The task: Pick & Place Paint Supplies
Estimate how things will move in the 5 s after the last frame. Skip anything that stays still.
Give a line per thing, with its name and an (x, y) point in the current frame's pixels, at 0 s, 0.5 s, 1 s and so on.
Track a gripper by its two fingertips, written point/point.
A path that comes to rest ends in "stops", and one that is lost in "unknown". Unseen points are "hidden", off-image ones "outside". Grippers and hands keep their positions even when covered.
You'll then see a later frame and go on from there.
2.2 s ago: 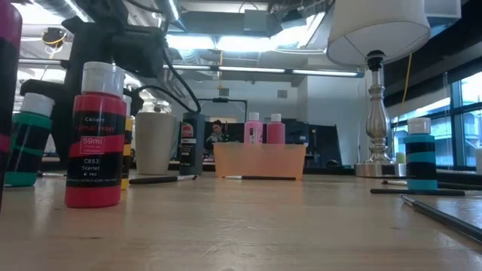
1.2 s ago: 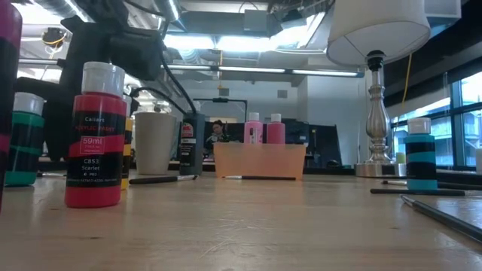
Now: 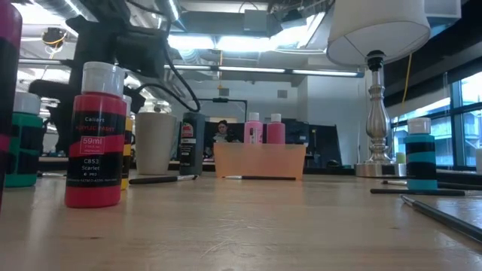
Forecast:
robot's left gripper: (82, 156)/(73, 157) (80, 159)/(74, 159) (76, 161)/(69, 162) (73, 163)/(64, 164) (72, 164)/(64, 165) (70, 171)/(63, 173) (70, 171)/(63, 173) (62, 179)/(54, 181) (65, 180)/(57, 182) stops

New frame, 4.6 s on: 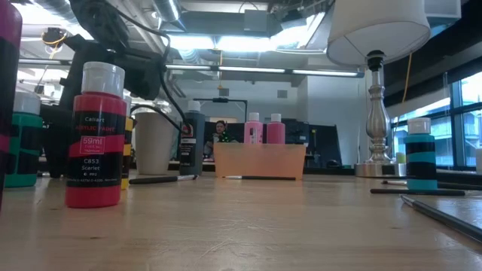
black paintbrush: (71, 175) (71, 175) (71, 175) (71, 175) (71, 175) (71, 175) (71, 175) (71, 175) (71, 175) (74, 169) (79, 159)
robot's left gripper: (67, 180)/(59, 182) (67, 180)/(59, 183) (70, 179)/(63, 182) (80, 178)/(73, 180) (75, 177)/(67, 179) (70, 177)/(62, 179) (66, 176)/(57, 178) (68, 176)/(60, 178) (63, 181)/(55, 183) (60, 182)/(59, 183) (62, 176)/(62, 176)

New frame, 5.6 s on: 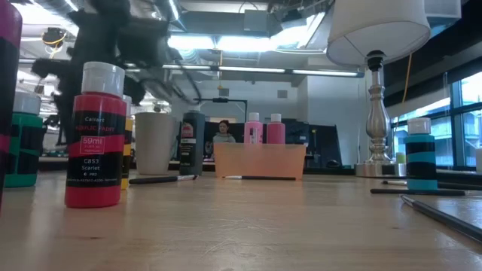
black paintbrush: (84, 148) (118, 99) (136, 56) (149, 16) (148, 34) (150, 52) (146, 63) (153, 74) (156, 91) (155, 109) (156, 126)
robot's left gripper: (75, 147)/(75, 147) (118, 100)/(118, 100) (150, 27)/(150, 27) outside outside (150, 27)/(150, 27) (147, 35)/(148, 35) (153, 41)/(153, 41) (156, 60)/(156, 60) (159, 77)/(159, 77) (162, 92)/(163, 90)

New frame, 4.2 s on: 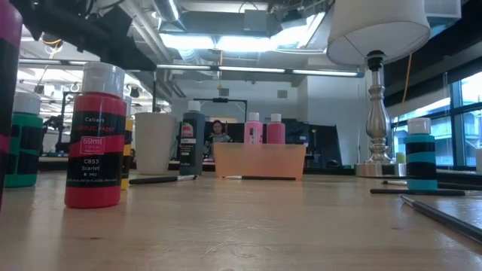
black paintbrush: (154, 99) (155, 116) (156, 126) hidden hidden hidden hidden hidden hidden hidden hidden
robot's left gripper: (157, 67)/(157, 67) (161, 87)/(161, 87) (160, 93)/(163, 90) (166, 51)/(169, 46) (167, 30)/(170, 26) (165, 49)/(169, 41) (180, 41)/(184, 23) (178, 62)/(181, 50) (184, 96)/(192, 87) (191, 100)/(198, 91) (193, 99)/(202, 91)

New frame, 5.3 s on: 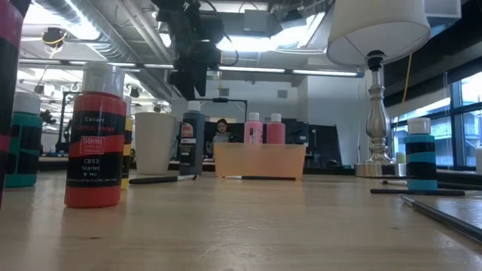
dark gray paint bottle: (192, 140) (192, 140) (192, 140) (192, 140) (192, 140) (192, 140) (192, 140) (192, 140) (191, 139) (190, 128) (202, 105)
robot's left gripper: (194, 103)/(203, 95) (193, 110)/(201, 105) (192, 110)/(199, 105) (191, 110)/(198, 105) (192, 110)/(198, 106) (191, 110)/(198, 106) (191, 117)/(198, 113) (191, 117)/(195, 115) (187, 110)/(191, 108) (190, 103)/(193, 101) (200, 77)/(203, 76)

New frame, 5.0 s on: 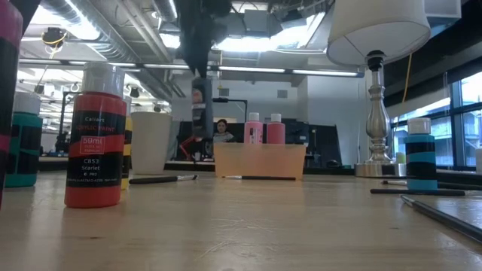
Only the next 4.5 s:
dark gray paint bottle: (202, 105) (212, 83) (221, 101) (227, 114) (228, 121) (229, 128) (229, 135) (230, 141) stops
robot's left gripper: (200, 77)/(203, 76) (207, 58)/(209, 55) (216, 80)/(219, 77) (220, 91)/(223, 88) (225, 93)/(228, 90) (223, 106)/(226, 104) (227, 110)/(229, 109) (229, 114)/(231, 113) (231, 113)/(231, 112) (231, 119)/(232, 118)

